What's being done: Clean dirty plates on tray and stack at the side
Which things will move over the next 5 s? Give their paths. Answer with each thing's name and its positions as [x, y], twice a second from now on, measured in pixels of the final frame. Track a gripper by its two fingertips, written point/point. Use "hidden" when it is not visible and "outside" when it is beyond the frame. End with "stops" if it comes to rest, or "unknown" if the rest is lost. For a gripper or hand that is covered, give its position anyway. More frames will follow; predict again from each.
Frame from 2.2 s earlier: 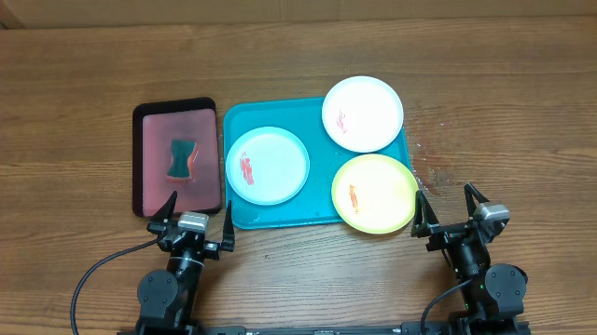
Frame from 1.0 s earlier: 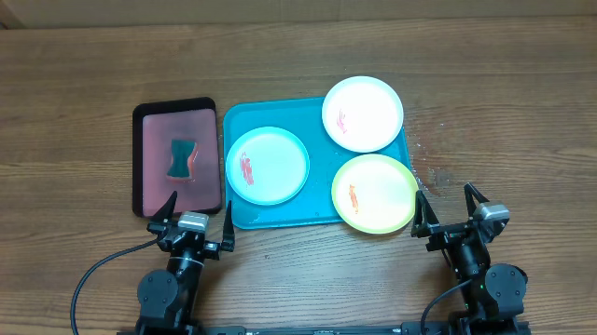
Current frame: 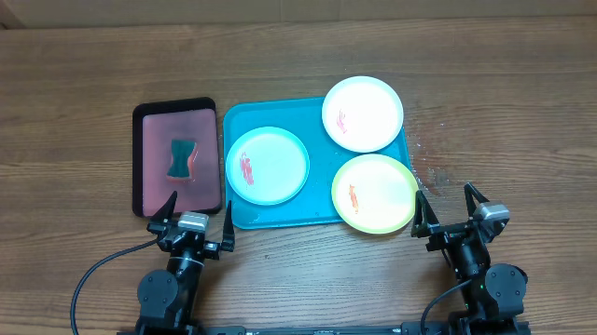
robot's left gripper: [178, 194]/[228, 202] [178, 194]/[228, 202] [185, 193]/[234, 204] [172, 183]/[228, 200] [171, 155]/[227, 171] [195, 138]/[245, 152] [160, 156]/[212, 143] [152, 157]/[202, 143] [154, 157]/[204, 143] [150, 152]/[196, 138] [173, 155]/[197, 154]
robot's right gripper: [420, 193]/[466, 186] [420, 193]/[466, 186] [417, 194]/[463, 185] [425, 192]/[476, 180] [410, 156]/[458, 142] [386, 116]/[423, 112] [334, 134]/[360, 134] [307, 148]/[323, 147] [306, 159]/[312, 158] stops

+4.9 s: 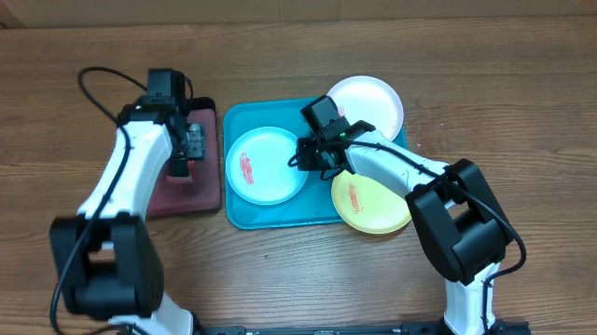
green and pink sponge: [181, 162] [180, 162] [180, 162] [178, 156] [176, 152] [177, 154] [179, 163] [180, 170] [177, 175] [177, 177] [181, 180]
black tray of pink liquid: [176, 157] [176, 157] [176, 157] [176, 157] [176, 157] [176, 157] [176, 157] [176, 157] [176, 157] [176, 157] [176, 172]
robot's left gripper: [165, 152]/[195, 151] [164, 163]/[190, 161] [179, 165]/[191, 164] [180, 170]/[180, 170] [178, 147]/[178, 147] [175, 141]/[175, 141] [181, 163]/[181, 163] [181, 167]/[181, 167] stops

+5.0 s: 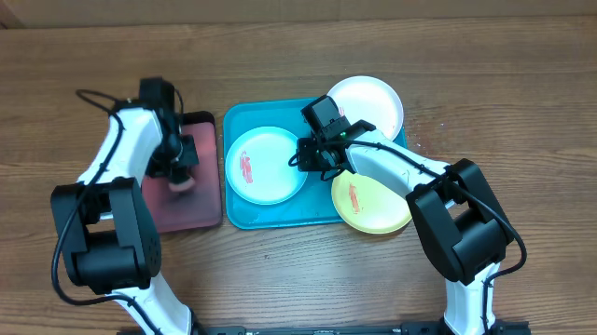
green and pink sponge: [181, 180] [211, 151] [247, 167] [252, 190] [260, 191] [264, 179] [261, 181] [259, 191] [259, 191] [280, 189] [260, 195]
light blue plate: [267, 166] [269, 165] [275, 162] [275, 168] [274, 166] [276, 163] [274, 171] [269, 181] stops
robot's left gripper: [180, 170]/[180, 170] [220, 139]/[220, 139] [249, 161]/[250, 161] [246, 185]/[247, 185] [263, 199]/[263, 199] [256, 156]/[257, 156] [269, 168]/[269, 168] [247, 193]/[247, 193] [265, 178]/[265, 178] [285, 186]/[285, 186] [248, 186]/[248, 186]
robot's right gripper: [310, 161]/[310, 161] [312, 161]/[312, 161] [317, 162]/[317, 162] [317, 162]/[317, 162] [316, 164]/[316, 164] [320, 162]/[320, 162] [315, 177]/[315, 177] [311, 181]/[311, 181] stops

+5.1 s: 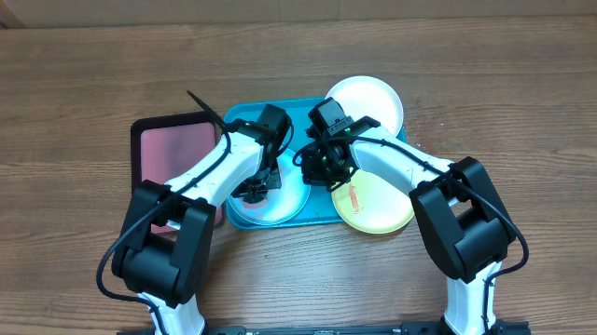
green and pink sponge: [254, 197] [281, 187] [269, 207] [270, 184] [271, 161] [270, 142] [267, 141] [266, 140] [263, 139] stops
light blue plate: [269, 185] [269, 183] [269, 185] [269, 186] [270, 186] [298, 162] [322, 137] [324, 131] [321, 133] [317, 135] [325, 124]
robot's left gripper: [250, 190]/[250, 190] [282, 179]/[282, 179] [269, 199]/[270, 199] [247, 190]/[247, 190] [264, 173]/[264, 173] [266, 129]/[266, 129] [266, 130]/[266, 130] [266, 129]/[266, 129] [265, 127]/[266, 127] [259, 126]/[260, 126] [258, 125]/[258, 125]
robot's right gripper: [310, 181]/[310, 181] [311, 181]/[311, 181] [311, 181]/[311, 181] [310, 181]/[311, 181] [311, 183]/[311, 183] [345, 150]/[345, 150] [367, 142]/[367, 142] [374, 138]/[374, 138] [371, 142]/[371, 142] [365, 152]/[365, 152] [372, 139]/[372, 139]

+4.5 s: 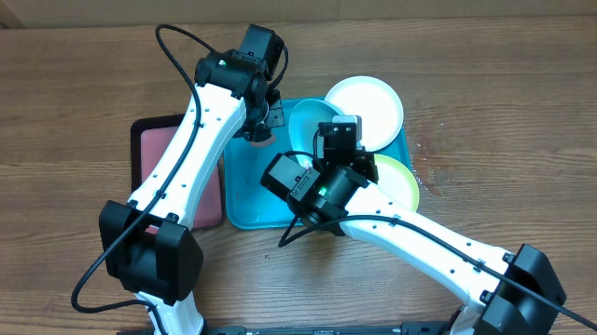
light blue plate: [317, 135] [325, 124] [333, 118] [373, 116] [451, 123] [453, 146] stops
yellow plate: [375, 194] [375, 194] [375, 194] [375, 194] [375, 194] [375, 194] [375, 194] [375, 194] [366, 189] [355, 182] [296, 165]
robot's right gripper: [365, 152]/[365, 152] [372, 139]/[372, 139] [371, 142]/[371, 142] [401, 138]/[401, 138] [498, 152]/[498, 152] [480, 173]/[485, 178] [465, 163]/[479, 173] [416, 187]/[431, 192] [415, 197]/[415, 197] [397, 188]/[397, 188] [336, 178]/[336, 178]

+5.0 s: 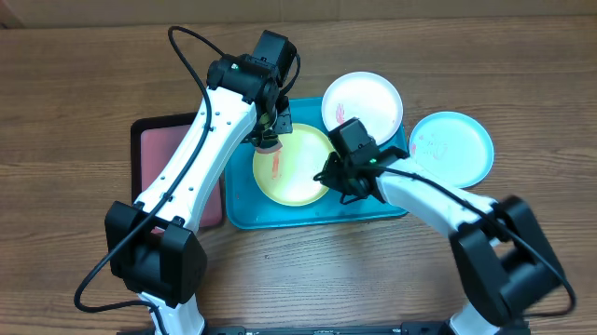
green and pink sponge: [268, 143] [265, 165] [262, 187] [278, 189] [275, 187] [284, 178] [274, 180] [294, 187] [262, 184] [265, 195] [264, 173]
yellow plate: [296, 165] [288, 173] [281, 181] [280, 180] [280, 180] [280, 180] [280, 181] [279, 181] [278, 183] [279, 184] [285, 179]
robot's left gripper: [266, 133]/[266, 133] [268, 156]/[268, 156] [263, 178]/[263, 178] [277, 181]/[277, 181] [262, 190]/[262, 190] [291, 166]/[291, 166] [246, 176]/[246, 176] [293, 190]/[293, 190] [247, 179]/[247, 179] [289, 206]/[290, 207] [260, 155]/[260, 155]
robot's right gripper: [336, 178]/[336, 178] [324, 182]/[324, 182] [323, 184]/[323, 184] [323, 184]/[323, 184] [323, 185]/[323, 185] [323, 185]/[323, 185] [321, 186]/[321, 186] [321, 187]/[321, 187] stops

